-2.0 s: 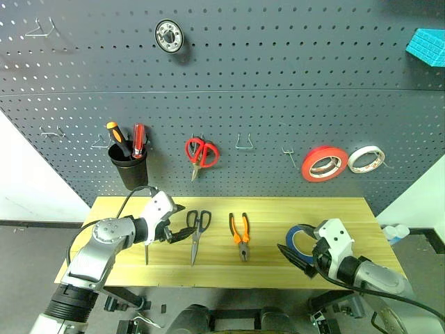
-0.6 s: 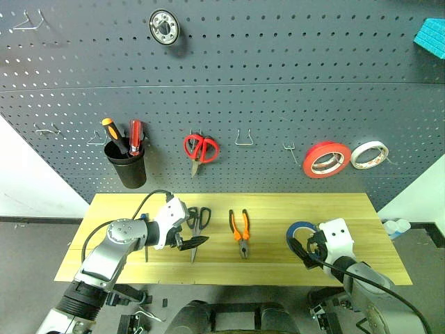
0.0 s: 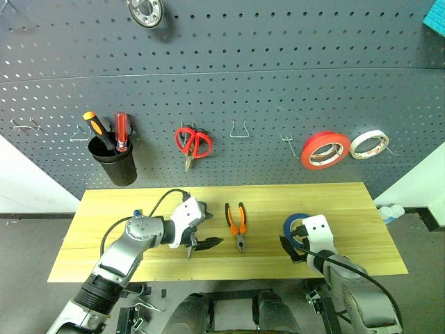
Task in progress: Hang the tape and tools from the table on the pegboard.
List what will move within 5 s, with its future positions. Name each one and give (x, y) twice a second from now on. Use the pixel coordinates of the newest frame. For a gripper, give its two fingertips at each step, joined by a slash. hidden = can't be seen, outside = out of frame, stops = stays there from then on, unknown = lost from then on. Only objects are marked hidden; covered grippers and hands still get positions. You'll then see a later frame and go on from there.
blue tape roll: (301, 230) (303, 223) (305, 220) (304, 219) stops
orange and black pliers: (237, 227) (236, 220) (235, 217) (234, 216) (234, 214) stops
left gripper: (213, 216)/(224, 239) (211, 228)/(222, 253) (211, 222)/(224, 246) (211, 220)/(225, 244) (213, 221)/(227, 246) (213, 223)/(226, 248) (212, 223)/(226, 249) (212, 222)/(226, 247) stops
right gripper: (280, 236)/(305, 224) (278, 239)/(305, 227) (277, 239)/(304, 227) (277, 233)/(303, 221) (280, 225)/(306, 215) stops

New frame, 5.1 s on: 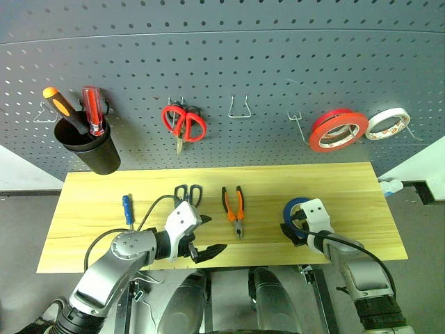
right gripper: (280, 223)/(306, 214) (278, 223)/(305, 213) (279, 223)/(305, 213) (278, 223)/(305, 213) (278, 223)/(305, 213) (279, 223)/(306, 214) (279, 223)/(306, 214) (280, 225)/(306, 215) (282, 225)/(305, 216) (286, 224)/(300, 217) (289, 223)/(296, 219)

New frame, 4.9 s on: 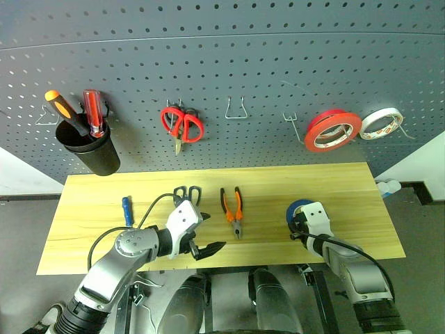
blue tape roll: (305, 216) (307, 216) (310, 215) (316, 215) (317, 198) (318, 179) (303, 151) (293, 145) (287, 144) (285, 141) (284, 139)
left gripper: (211, 216)/(227, 242) (211, 216)/(227, 243) (212, 215)/(227, 242) (213, 214)/(227, 241) (213, 213)/(228, 239) (213, 213)/(227, 239) (213, 213)/(227, 240) (213, 214)/(228, 241) (212, 207)/(228, 234) (208, 186)/(228, 212) (203, 170)/(227, 197)
right gripper: (289, 223)/(296, 219) (291, 222)/(298, 219) (293, 222)/(300, 219) (297, 224)/(305, 220) (293, 210)/(304, 205) (291, 189)/(304, 184) (275, 166)/(289, 161) (267, 159)/(280, 154) (263, 156)/(275, 151) (262, 153)/(273, 148) (260, 151)/(271, 146)

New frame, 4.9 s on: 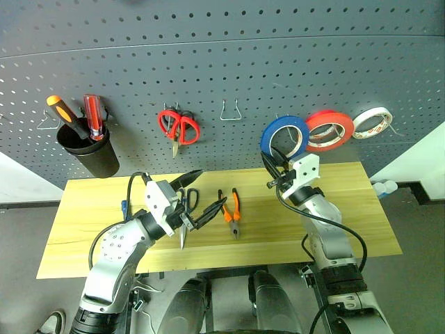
left gripper: (204, 170)/(227, 197) (202, 168)/(227, 196) (201, 168)/(225, 195) (192, 184)/(215, 208) (190, 188)/(213, 212) (189, 191)/(211, 216) (183, 200)/(206, 224) (181, 207)/(204, 231) (181, 210)/(204, 233) (182, 212)/(206, 235) (182, 215)/(206, 237)
right gripper: (261, 151)/(272, 146) (259, 149)/(270, 144) (249, 159)/(274, 148) (253, 177)/(275, 164) (243, 202)/(264, 188) (243, 217)/(265, 204) (222, 219)/(247, 210) (220, 215)/(247, 208) (217, 216)/(245, 209) stops

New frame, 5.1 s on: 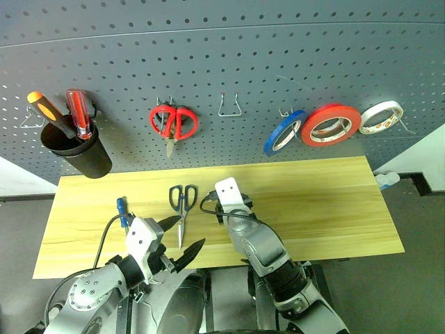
orange and black pliers: (229, 210) (229, 210) (228, 210) (227, 210) (225, 210) (220, 203) (223, 205) (227, 208) (228, 195) (234, 154) (225, 93)
left gripper: (182, 216)/(206, 238) (182, 216)/(206, 239) (183, 216)/(206, 238) (183, 216)/(207, 238) (184, 216)/(207, 238) (185, 212)/(208, 235) (186, 210)/(210, 233) (189, 208)/(211, 231) (190, 200)/(211, 224) (189, 190)/(210, 214) (189, 187)/(211, 211)
right gripper: (218, 216)/(244, 211) (222, 222)/(238, 219) (223, 222)/(236, 220) (223, 222)/(235, 220) (222, 222)/(234, 220) (218, 216)/(230, 213) (220, 218)/(232, 214) (221, 220)/(236, 213) (219, 206)/(239, 196) (222, 168)/(247, 157) (209, 112)/(239, 100)

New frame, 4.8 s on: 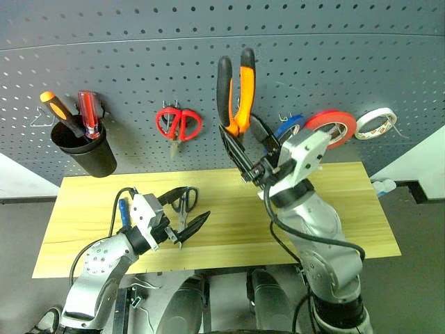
orange and black pliers: (236, 106) (209, 74) (220, 70) (224, 69) (226, 72) (227, 76) (231, 88) (235, 96) (237, 97) (238, 97) (243, 97)
left gripper: (189, 186)/(211, 211) (190, 187)/(211, 211) (189, 188)/(211, 212) (190, 187)/(211, 212) (181, 180)/(206, 202) (169, 174)/(198, 194) (165, 175)/(194, 193) (165, 176)/(194, 194) (168, 176)/(196, 195) (169, 179)/(197, 198) (164, 193)/(192, 209)
right gripper: (219, 125)/(249, 113) (195, 93)/(223, 81) (206, 84)/(232, 75) (211, 81)/(237, 73) (213, 86)/(238, 77) (215, 90)/(240, 81) (210, 92)/(244, 82) (210, 93)/(249, 81) (221, 104)/(256, 90) (238, 128)/(270, 114) (251, 175)/(278, 155)

